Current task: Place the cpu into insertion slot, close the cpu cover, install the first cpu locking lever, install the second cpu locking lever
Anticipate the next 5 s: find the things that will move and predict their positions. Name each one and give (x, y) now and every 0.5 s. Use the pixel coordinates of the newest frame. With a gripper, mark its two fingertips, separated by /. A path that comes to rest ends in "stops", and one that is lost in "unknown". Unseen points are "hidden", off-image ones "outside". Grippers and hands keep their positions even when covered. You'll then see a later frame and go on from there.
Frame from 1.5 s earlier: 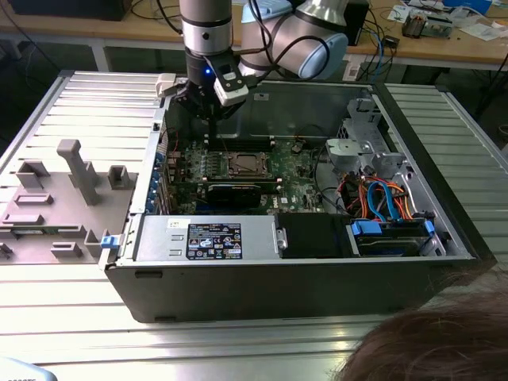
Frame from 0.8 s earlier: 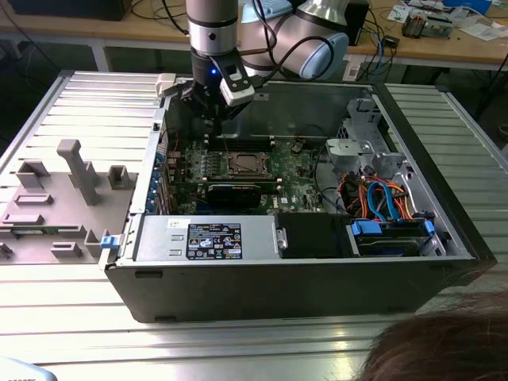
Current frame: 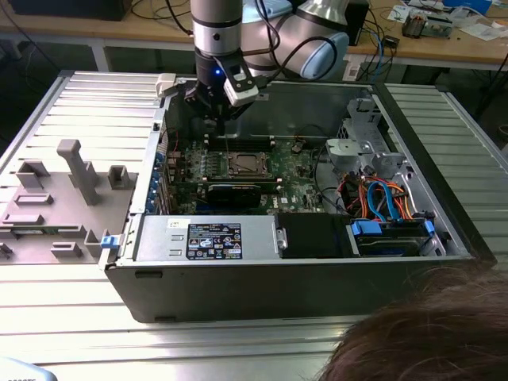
metal cpu locking lever: (227, 143) (228, 143) (230, 142) (231, 142) (232, 142) (234, 143) (236, 143) (239, 144) stops
gripper: (220, 134)/(220, 134) (223, 134)/(222, 134) (224, 134)/(224, 134) (225, 134)/(224, 134) (226, 134)/(226, 134) (227, 134)/(227, 134) (228, 134)/(228, 134) (229, 134)/(229, 134) (230, 135)/(230, 135) (233, 138)/(233, 138) (234, 139)/(233, 139)

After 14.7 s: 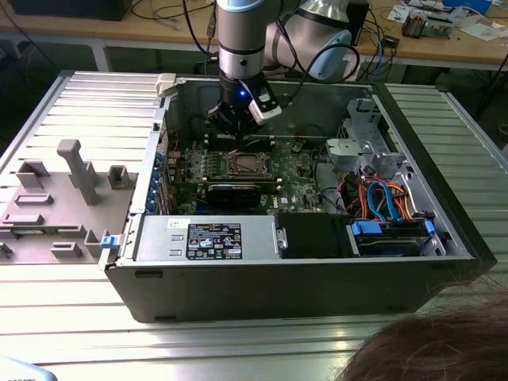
gripper: (239, 147)/(239, 147) (239, 147)/(239, 147) (240, 148)/(239, 148) (241, 148)/(240, 148) (242, 149)/(241, 149) (243, 149)/(243, 149) (245, 149)/(244, 149) (247, 149)/(247, 149) (249, 149)/(249, 149) stops

